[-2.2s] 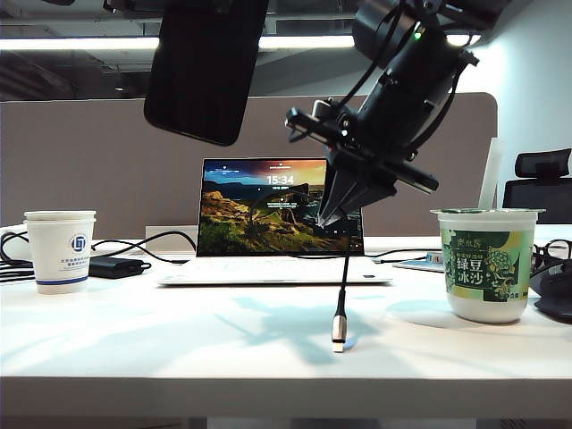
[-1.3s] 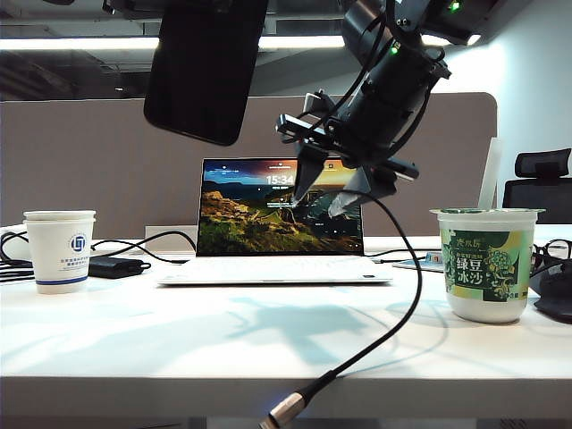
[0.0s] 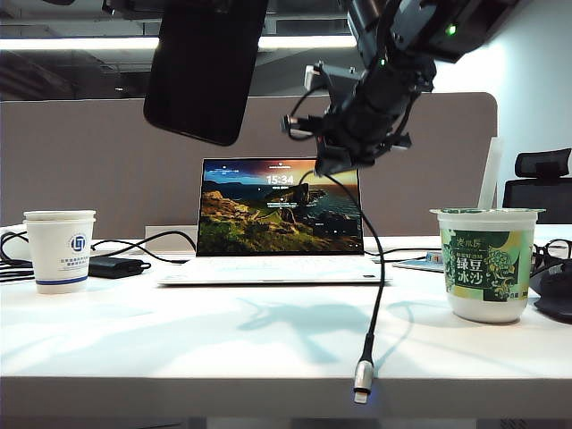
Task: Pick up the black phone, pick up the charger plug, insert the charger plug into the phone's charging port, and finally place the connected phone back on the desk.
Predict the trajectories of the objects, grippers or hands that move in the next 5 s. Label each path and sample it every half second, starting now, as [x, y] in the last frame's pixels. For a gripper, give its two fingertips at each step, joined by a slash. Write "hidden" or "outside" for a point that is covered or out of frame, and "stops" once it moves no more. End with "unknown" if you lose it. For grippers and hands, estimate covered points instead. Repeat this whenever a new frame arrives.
black phone: [208, 58] [208, 58] [208, 58] [208, 58] [208, 59] [207, 56] [205, 39] [199, 13] [190, 5] [184, 3] [182, 2]
silver charger plug with black cable: [363, 380] [358, 367] [348, 347] [344, 350] [319, 354] [307, 349] stops
robot's left gripper: [222, 3]/outside [222, 2]/outside [222, 2]/outside [222, 3]/outside [222, 4]/[224, 1] [222, 5]/[224, 1] outside outside outside outside outside
robot's right gripper: [314, 174]/[316, 174] [314, 179]/[316, 179] [320, 177]/[322, 177] [321, 190]/[324, 190] [311, 189]/[334, 189] [331, 127]/[333, 128] [357, 34]/[362, 36] [326, 56]/[328, 58] [340, 110]/[343, 112] [313, 161]/[316, 162] [264, 228]/[267, 230]

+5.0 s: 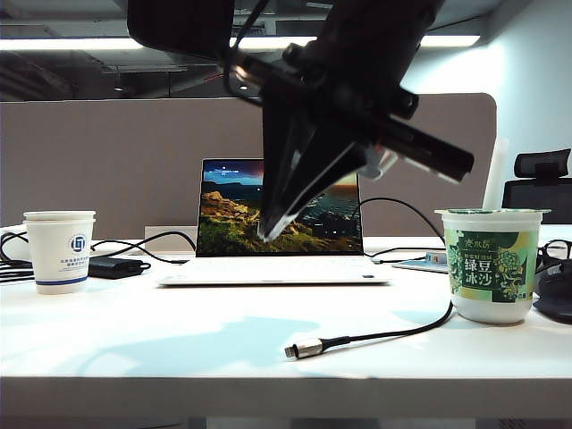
silver charger plug with black cable: [307, 349] [307, 349] [307, 349] [307, 349] [307, 349] [308, 350] [291, 344] [225, 318] stops
robot's right gripper: [263, 234]/[266, 236] [254, 255]/[292, 278] [289, 306]/[333, 332] [292, 325]/[332, 351] [299, 335]/[338, 360] [307, 348]/[329, 362] [316, 352]/[322, 355] [311, 225]/[314, 227] [249, 226]/[280, 258] [223, 209]/[240, 237] [215, 229]/[224, 251]

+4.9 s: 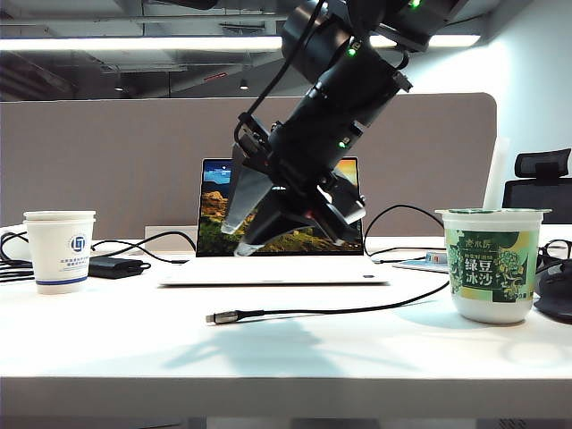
silver charger plug with black cable: [225, 318] [225, 318] [225, 318] [225, 318] [225, 318] [225, 318] [225, 318] [225, 318] [225, 318] [231, 314] [247, 288]
robot's right gripper: [224, 233]/[237, 257] [220, 226]/[224, 246] [238, 232]/[239, 250] [257, 228]/[257, 229] [245, 276]/[246, 277] [250, 270]/[250, 271] [226, 279]/[228, 300] [230, 298]/[233, 319] [227, 314]/[230, 333] [233, 323]/[234, 326] [250, 282]/[252, 285]

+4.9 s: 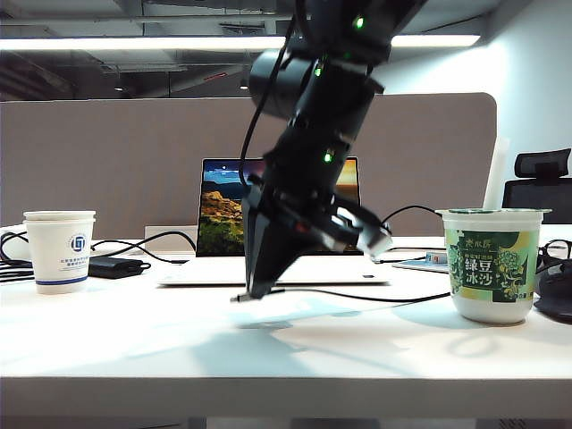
black phone: hidden hidden hidden hidden hidden hidden hidden [166, 1] [166, 3] [186, 7] [192, 8]
silver charger plug with black cable: [247, 297] [250, 255] [248, 255] [254, 244] [250, 179] [254, 92] [250, 58] [252, 14] hidden hidden hidden
robot's right gripper: [250, 299]/[252, 302] [255, 254]/[257, 256] [253, 254]/[255, 257] [283, 251]/[286, 254] [255, 168]/[258, 171] [255, 88]/[258, 92] [252, 58]/[254, 62] outside outside outside outside

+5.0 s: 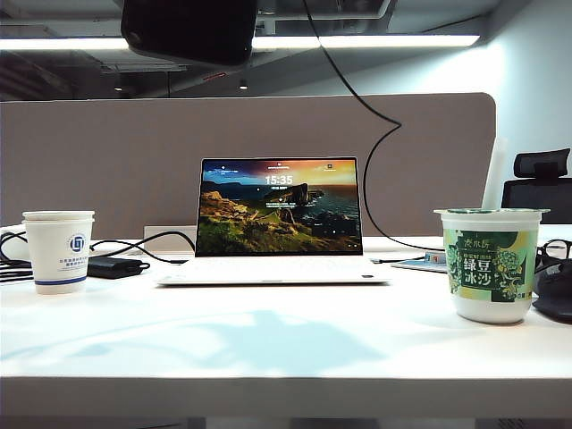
black phone: [192, 8] [191, 4] [187, 4] [186, 5] [184, 7] [182, 8] [191, 46] [213, 143] [244, 248] [239, 289] [237, 302]
silver charger plug with black cable: hidden hidden hidden hidden hidden hidden hidden [248, 81] [261, 172] hidden [234, 273]
robot's left gripper: outside outside outside outside outside outside outside [228, 64]/[230, 59] [262, 227]/[266, 223] [239, 282]/[252, 271] [218, 280]/[256, 252]

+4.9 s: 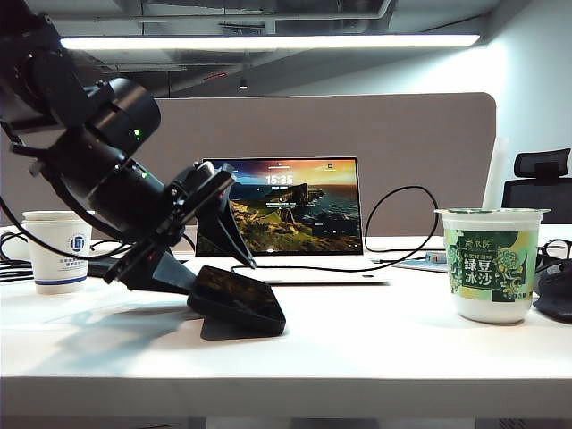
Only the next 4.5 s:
silver charger plug with black cable: [232, 273] [244, 276] [251, 279] stops
robot's left gripper: [219, 295]/[258, 266] [182, 228]/[193, 223] [128, 136]/[130, 135] [130, 122]/[132, 121] [102, 100]/[104, 99] [45, 98]/[47, 97] [21, 78]/[23, 78] [17, 15]/[19, 14] outside outside
robot's right gripper: outside [313, 10]/[315, 12] [327, 141]/[329, 142] [370, 86]/[372, 87] [446, 73]/[447, 73] [461, 104]/[463, 104] stops

